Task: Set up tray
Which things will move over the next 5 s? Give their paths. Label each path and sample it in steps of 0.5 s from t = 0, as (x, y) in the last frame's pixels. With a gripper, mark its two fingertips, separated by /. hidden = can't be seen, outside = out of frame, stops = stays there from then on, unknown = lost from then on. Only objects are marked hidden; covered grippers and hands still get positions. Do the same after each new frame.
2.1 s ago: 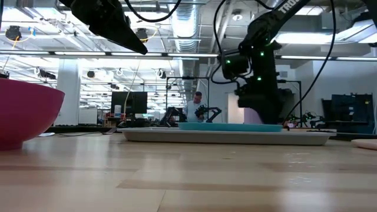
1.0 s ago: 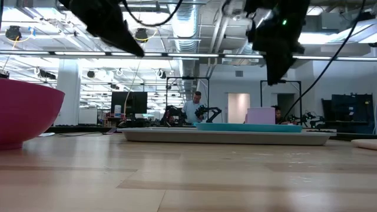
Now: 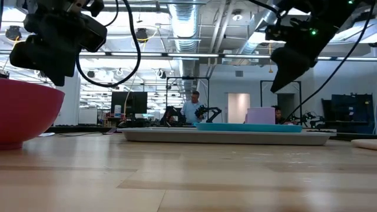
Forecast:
pink bowl: (1, 112) (6, 112) (10, 112) (14, 112) (14, 112) (14, 112) (79, 74) (151, 80) (220, 99) (238, 104) (244, 110)
robot's left gripper: (62, 83)/(69, 76) (50, 96)/(58, 91) (44, 95)/(51, 89) (42, 80)/(49, 73) (51, 79)/(57, 70) (28, 109)/(32, 104) (72, 68)/(72, 68) (179, 40)/(179, 40) (227, 98)/(227, 98) (230, 109)/(230, 109) (231, 104)/(228, 108)
robot's right gripper: (272, 91)/(275, 89) (268, 90)/(272, 88) (268, 86)/(272, 85) (268, 86)/(272, 85) (267, 87)/(271, 86) (267, 87)/(271, 86) (266, 87)/(270, 86) (272, 90)/(276, 89) (320, 92)/(322, 91) (325, 85)/(326, 84) (323, 84)/(324, 84)

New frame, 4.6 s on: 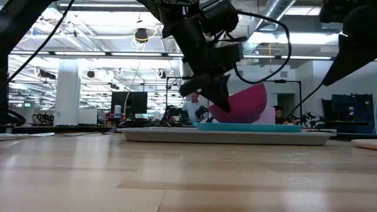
pink bowl: (239, 105) (245, 111) (248, 113) (248, 113) (248, 113) (248, 113) (244, 114) stops
beige cloth napkin: (370, 144) (370, 144) (370, 144) (370, 144) (361, 145) (351, 147) (336, 150) (324, 150) (322, 150) (311, 154) (296, 155)
light grey tray: (227, 136) (227, 136) (227, 136) (227, 136) (227, 136) (227, 136) (218, 136) stops
robot's left gripper: (230, 109)/(229, 109) (231, 100)/(229, 105) (226, 85)/(223, 88) (204, 59)/(202, 61) (175, 27)/(172, 29) outside outside outside (139, 7)/(138, 8) stops
robot's right gripper: (325, 84)/(326, 84) (323, 84)/(324, 84) (355, 95)/(361, 98) outside outside (354, 146)/(351, 151) (288, 145)/(288, 152) (206, 121)/(201, 128) (299, 122)/(289, 123) (298, 141)/(287, 143) (232, 147)/(225, 152)

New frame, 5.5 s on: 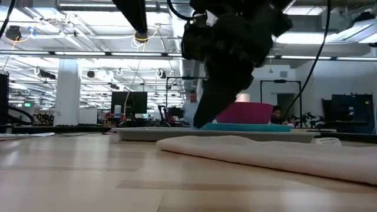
beige cloth napkin: (282, 156) (282, 156) (282, 156) (282, 156) (282, 156) (282, 156) (285, 155) (274, 156) (170, 130) (152, 121) (157, 117)
robot's left gripper: (144, 33)/(141, 31) (146, 85)/(142, 84) (134, 97)/(131, 94) (159, 104)/(159, 98) (162, 139)/(166, 132) (169, 147)/(176, 139) (176, 153)/(183, 144) (173, 144)/(173, 144) (142, 89)/(142, 89) (151, 95)/(151, 95) (155, 101)/(155, 101)
robot's right gripper: (198, 121)/(197, 125) (269, 88)/(269, 85) (313, 64)/(315, 60) (302, 69)/(305, 65) (300, 70)/(303, 66) stops

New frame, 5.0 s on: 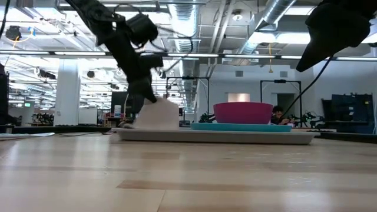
beige cloth napkin: (157, 117) (159, 121) (155, 128) (156, 129) (158, 129) stops
light grey tray: (216, 136) (216, 136) (216, 136) (218, 136) (220, 136) (223, 136) stops
robot's left gripper: (155, 101)/(155, 101) (158, 109)/(159, 111) (154, 102)/(155, 107) (160, 118)/(161, 120) (166, 134)/(166, 134) (175, 135)/(175, 135) (168, 110)/(169, 111) (106, 107)/(107, 109) (103, 124)/(107, 126) (94, 131)/(98, 132) (98, 130)/(101, 132)
robot's right gripper: (299, 70)/(302, 66) (298, 71)/(300, 67) (297, 71)/(300, 67) (296, 72)/(298, 68) (295, 72)/(297, 68) (295, 72)/(297, 68) (295, 72)/(297, 68) (294, 72)/(296, 68) (291, 73)/(293, 69) (288, 74)/(291, 71) (285, 74)/(289, 71)

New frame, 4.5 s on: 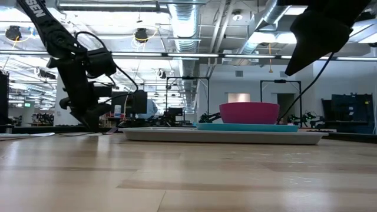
metal fork: (90, 133) (90, 133) (90, 133) (90, 133) (103, 125) (119, 114) (146, 111) (165, 122) (164, 128) stops
robot's left gripper: (94, 131)/(98, 132) (98, 130)/(101, 132) (98, 130)/(101, 131) (99, 131)/(100, 132) (98, 137)/(100, 138) (126, 116)/(127, 116) (155, 101)/(155, 101) (181, 122)/(181, 122) (169, 124)/(170, 124) stops
robot's right gripper: (288, 74)/(291, 71) (285, 74)/(289, 71) (283, 75)/(285, 71) (281, 74)/(284, 71) (281, 74)/(284, 71) (281, 74)/(284, 71) (280, 74)/(283, 71) (277, 77)/(279, 73) (263, 65)/(266, 60) (261, 60)/(264, 54) (260, 60)/(263, 54)

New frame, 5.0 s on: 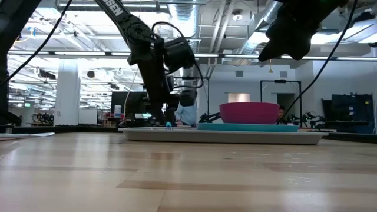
robot's left gripper: (167, 123)/(172, 123) (133, 66)/(137, 68) (72, 81)/(77, 83) (32, 130)/(40, 132) (28, 127)/(36, 129) (38, 124)/(45, 126) (24, 114)/(31, 118) (21, 124)/(28, 129) (12, 132)/(21, 135) (25, 137)/(34, 139) (28, 140)/(35, 141)
robot's right gripper: (260, 60)/(263, 54) (259, 60)/(263, 55) (256, 60)/(260, 55) (257, 63)/(261, 57) (241, 66)/(245, 61) (228, 73)/(232, 68) stops

